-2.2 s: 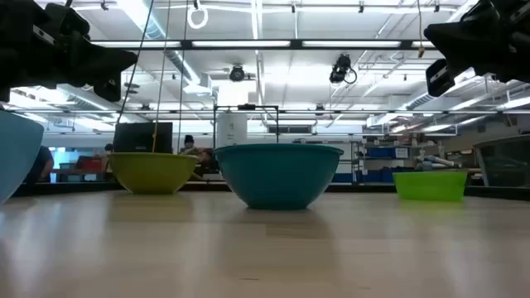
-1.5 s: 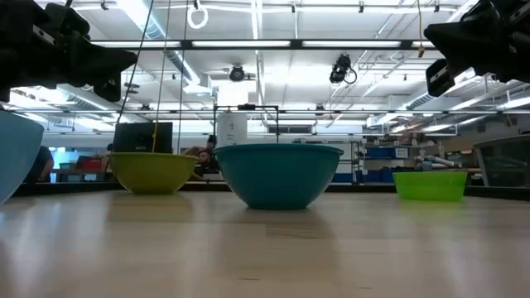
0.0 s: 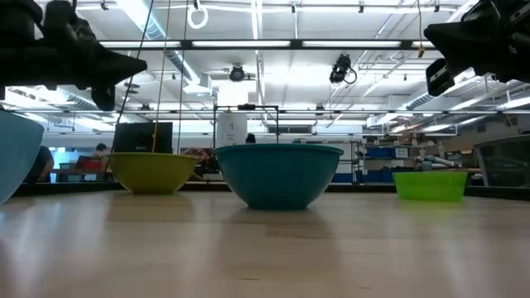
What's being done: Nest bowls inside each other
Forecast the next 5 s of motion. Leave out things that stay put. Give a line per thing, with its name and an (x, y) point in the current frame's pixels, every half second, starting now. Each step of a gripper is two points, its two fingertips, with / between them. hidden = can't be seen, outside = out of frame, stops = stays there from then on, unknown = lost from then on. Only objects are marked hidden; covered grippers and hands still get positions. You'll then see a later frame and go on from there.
light blue bowl: (4, 156) (4, 156) (4, 156) (4, 156) (4, 156) (4, 156) (8, 157) (15, 160) (56, 138) (135, 95) (172, 90)
robot's left gripper: (145, 66)/(145, 66) (144, 71)/(144, 71) (131, 98)/(130, 84) (73, 102)/(70, 84) outside outside outside outside outside outside (141, 37)/(149, 28)
robot's right gripper: (424, 34)/(422, 36) (415, 12)/(414, 14) (393, 81)/(393, 82) (357, 89)/(357, 89) (257, 77)/(257, 78) (138, 88)/(142, 93) (14, 108)/(57, 139) (51, 162)/(75, 175) (96, 119)/(98, 120) (205, 94)/(206, 94) (211, 88)/(212, 89)

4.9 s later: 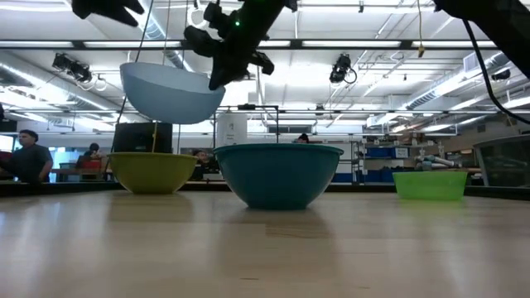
light blue bowl: (172, 92) (169, 84) (168, 84) (171, 108) (167, 131) hidden hidden hidden hidden hidden hidden
teal bowl: (278, 174) (278, 174) (278, 174) (278, 174) (278, 174) (278, 174) (278, 174) (278, 174) (293, 175) (296, 175) (261, 173)
robot's left gripper: (140, 28)/(146, 18) (145, 65)/(158, 62) (163, 89)/(165, 88) (156, 110)/(157, 110) (142, 142)/(149, 143) (134, 136)/(151, 139) (146, 111)/(160, 109) (162, 98)/(173, 90) (166, 96)/(176, 87) stops
robot's right gripper: (212, 89)/(212, 89) (202, 78)/(203, 79) (199, 76)/(200, 76) (210, 89)/(217, 93) (224, 103)/(234, 109) (226, 108)/(236, 115) (230, 123)/(242, 130) (300, 163)/(311, 164) (291, 177)/(304, 176) (316, 163)/(326, 159) (290, 173)/(292, 173)

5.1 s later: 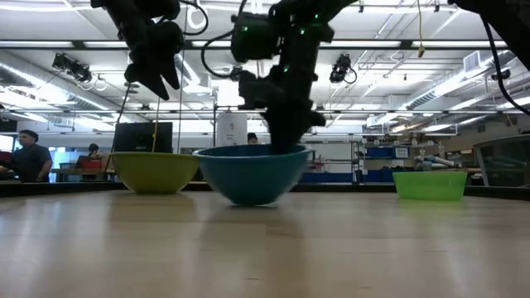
teal bowl: (253, 173) (214, 121) (197, 123) (179, 125) (165, 146) hidden hidden hidden hidden hidden hidden
translucent green bowl: (430, 185) (430, 185) (430, 185) (430, 185) (430, 185) (430, 185) (429, 185) (386, 170) (289, 143) (201, 131) (176, 130)
robot's left gripper: (168, 99)/(177, 89) (186, 87)/(193, 76) (191, 106)/(200, 102) (163, 124)/(164, 124) (144, 150)/(148, 150) (136, 139)/(156, 140) (167, 113)/(185, 111) (169, 96)/(184, 92) (159, 85)/(172, 80) (149, 79)/(164, 71) (138, 77)/(154, 70)
robot's right gripper: (276, 167)/(278, 167) (243, 120)/(244, 120) (234, 107)/(236, 107) (250, 56)/(262, 67) (285, 81)/(297, 89) (324, 137)/(338, 142) (406, 179)/(419, 177) (379, 181)/(381, 180) (264, 131)/(265, 131) (185, 116)/(185, 116) (160, 121)/(163, 124)

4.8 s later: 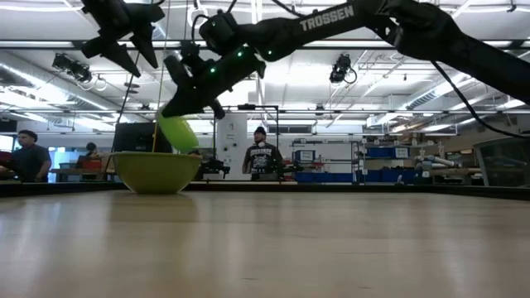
small pink bowl: hidden hidden hidden hidden hidden hidden hidden hidden (352, 170) (276, 127) (188, 122)
robot's left gripper: (140, 76)/(156, 68) (137, 77)/(154, 71) (135, 78)/(152, 71) (167, 53)/(177, 41) (198, 52)/(203, 32) (188, 87)/(187, 68) (187, 85)/(185, 64) (185, 85)/(182, 61) (187, 85)/(187, 62) (192, 72)/(200, 56) (187, 75)/(196, 60)
robot's right gripper: (164, 116)/(165, 116) (161, 122)/(172, 131) (186, 114)/(199, 125) (204, 95)/(217, 107) (253, 57)/(265, 70) (420, 100)/(427, 113) outside outside (430, 158)/(433, 160) (296, 109)/(297, 110) (209, 107)/(209, 107)

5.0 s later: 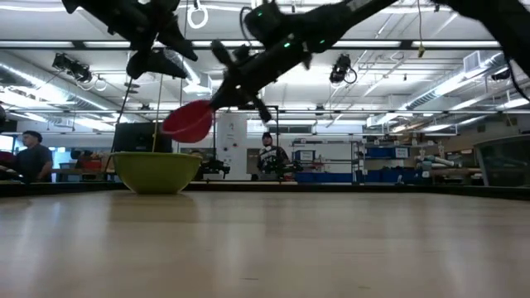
small pink bowl: (188, 122) (157, 142) (159, 156) (159, 156) (158, 156) (154, 156) stops
robot's left gripper: (187, 75)/(196, 60) (178, 85)/(189, 70) (172, 91)/(185, 77) (165, 69)/(175, 57) (159, 78)/(169, 67) (159, 78)/(169, 67) (159, 77)/(169, 66) (182, 14)/(182, 13) (192, 33)/(192, 33) (162, 35)/(162, 35) (151, 61)/(151, 61)
robot's right gripper: (209, 107)/(209, 107) (179, 129)/(184, 137) (187, 125)/(199, 140) (178, 132)/(187, 144) (178, 123)/(187, 134) (175, 148)/(184, 156) (170, 121)/(179, 129) (223, 28)/(224, 29) (300, 28)/(300, 29) (377, 5)/(377, 5) (407, 27)/(407, 27)

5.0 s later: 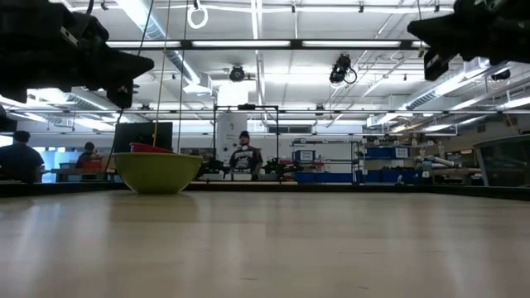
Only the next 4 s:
robot's left gripper: (151, 61)/(151, 61) (149, 67)/(149, 67) (142, 56)/(142, 56) (132, 69)/(132, 69) (130, 78)/(130, 78) stops
robot's right gripper: (407, 27)/(407, 27) (408, 59)/(408, 59) (422, 58)/(422, 58) (421, 72)/(420, 72) stops

